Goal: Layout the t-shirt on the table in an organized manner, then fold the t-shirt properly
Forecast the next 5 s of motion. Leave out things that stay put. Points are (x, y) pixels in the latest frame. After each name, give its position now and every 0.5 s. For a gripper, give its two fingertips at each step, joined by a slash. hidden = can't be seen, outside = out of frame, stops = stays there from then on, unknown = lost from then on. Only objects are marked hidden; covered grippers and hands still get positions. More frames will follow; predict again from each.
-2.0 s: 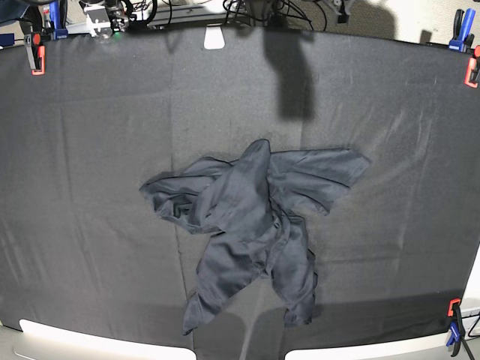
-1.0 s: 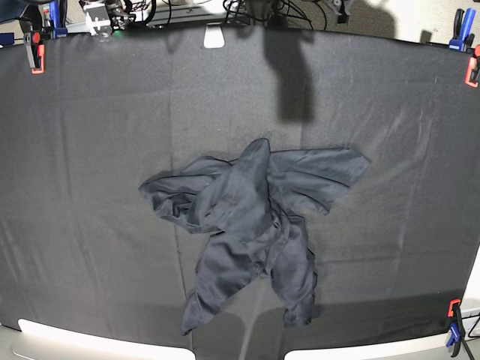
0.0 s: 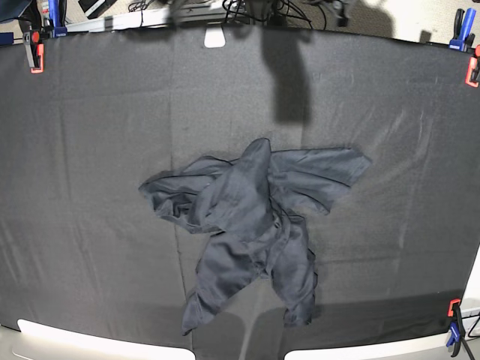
robot's left gripper: (322, 7)/(315, 7) (323, 7)/(315, 7) (323, 7)/(315, 7) (326, 3)/(320, 3) (339, 3)/(325, 4) (348, 2)/(334, 2) (362, 0)/(347, 0) (390, 16)/(374, 14) (410, 51)/(393, 45) (425, 133)/(407, 127) (430, 169)/(413, 163)
robot's right gripper: outside outside outside outside outside outside outside outside (147, 46)/(123, 54) (151, 111)/(126, 116) (176, 160)/(149, 166)

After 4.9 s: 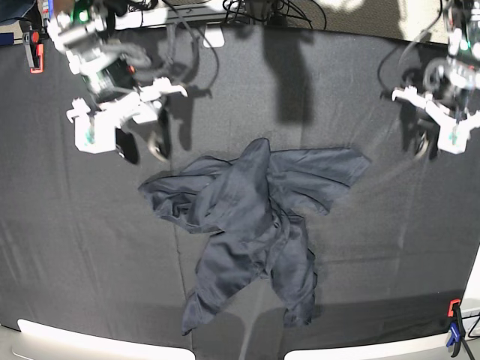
dark grey t-shirt: (252, 218) (252, 218) (252, 218) (251, 221) (236, 219) (218, 215) (206, 213) stops
robot's left gripper: (427, 162)/(415, 158) (432, 172)/(415, 167) (432, 173)/(415, 167) (432, 172)/(415, 167) (432, 172)/(415, 167) (432, 172)/(415, 167) (431, 172)/(414, 167) (386, 180)/(370, 173) (359, 168)/(345, 160) (358, 176)/(344, 170) (353, 170)/(342, 164)
robot's right gripper: (167, 157)/(141, 162) (226, 162)/(202, 167) (250, 174)/(234, 176) (218, 190)/(217, 190) (83, 184)/(82, 184) (39, 182)/(38, 182) (18, 164)/(15, 165) (18, 167)/(3, 165) stops

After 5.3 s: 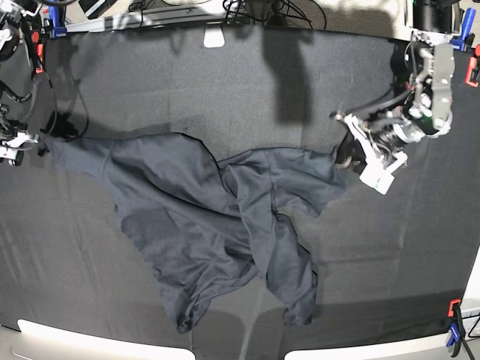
dark grey t-shirt: (204, 211) (203, 206) (213, 189) (215, 181) (215, 180) (215, 180) (223, 181) (233, 182) (269, 188) (292, 186) (292, 186)
robot's left gripper: (335, 165)/(335, 165) (289, 104)/(288, 104) (196, 2)/(196, 2) (204, 107)/(197, 84) (323, 261)/(307, 254) (361, 270)/(345, 268) (354, 261)/(349, 260) (404, 254)/(404, 254) (458, 228)/(458, 228) outside outside
robot's right gripper: (19, 164)/(5, 162) (23, 169)/(8, 168) (24, 169)/(9, 167) (26, 168)/(11, 167) (29, 167)/(15, 165) (35, 165)/(20, 163) (35, 165)/(20, 163) (34, 166)/(20, 164) (48, 171)/(33, 170) (131, 182)/(113, 186) (172, 200)/(153, 207)

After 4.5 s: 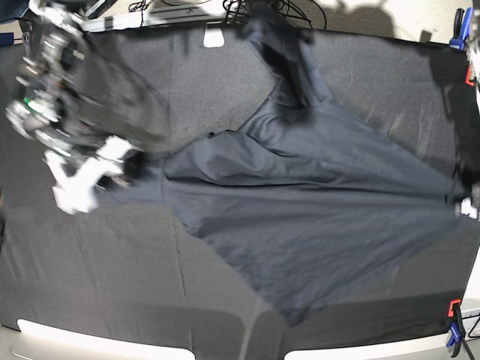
robot's left gripper: outside outside (478, 245)/(466, 247) (465, 243)/(451, 246) (465, 240)/(451, 242) (464, 225)/(450, 227) stops
robot's right gripper: (131, 182)/(113, 186) (172, 200)/(153, 207) (95, 184)/(77, 185) (112, 182)/(97, 181) (132, 196)/(132, 196) (124, 256)/(124, 256) (104, 226)/(93, 229) (126, 202)/(117, 205) (118, 250)/(118, 250) (115, 238)/(100, 241) (145, 202)/(131, 204)

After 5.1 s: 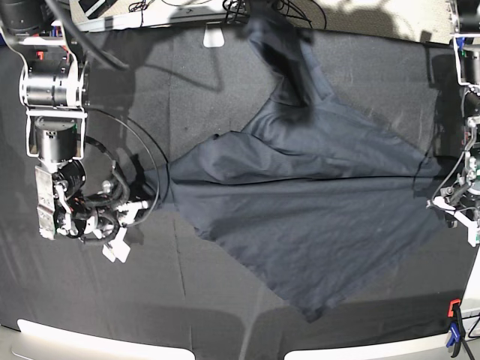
dark grey t-shirt: (293, 187) (294, 192) (292, 202) (292, 204) (292, 204) (292, 204) (292, 204) (291, 203) (284, 199) (256, 191) (238, 185)
robot's left gripper: (464, 226)/(450, 228) (464, 226)/(450, 228) (464, 224)/(449, 225) (464, 224)/(449, 225) (464, 224)/(449, 225) (464, 224)/(449, 226) (464, 224)/(449, 225) (464, 224)/(449, 226) (464, 224)/(449, 225) (459, 222)/(444, 223) (456, 207)/(442, 208)
robot's right gripper: (146, 203)/(140, 204) (139, 246)/(138, 246) (152, 338)/(151, 339) (160, 356)/(139, 358) (186, 260)/(170, 264) (193, 199)/(178, 205) (183, 175)/(168, 180) (234, 176)/(218, 180) (175, 191)/(174, 191) (109, 179)/(108, 179) (125, 198)/(124, 198)

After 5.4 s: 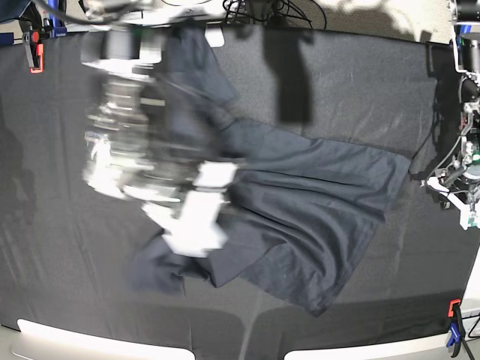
dark grey t-shirt: (246, 187) (257, 191) (257, 191) (257, 191) (257, 191) (257, 191) (250, 189) (240, 186) (223, 181) (217, 179) (216, 179)
robot's left gripper: (456, 207)/(442, 208) (456, 204)/(442, 204) (456, 203)/(442, 204) (456, 205)/(442, 206) (456, 206)/(442, 206) (456, 206)/(442, 206) (456, 206)/(442, 206) (456, 205)/(442, 206) (456, 205)/(442, 206) (422, 195)/(409, 193) (388, 178)/(380, 177)
robot's right gripper: (238, 211)/(237, 212) (260, 194)/(242, 206) (232, 179)/(214, 188) (214, 179)/(195, 182) (237, 177)/(219, 179) (234, 191)/(232, 192) (148, 184)/(147, 184) (79, 177)/(78, 177) (29, 170)/(29, 170) (33, 184)/(23, 184) (36, 192)/(25, 192)

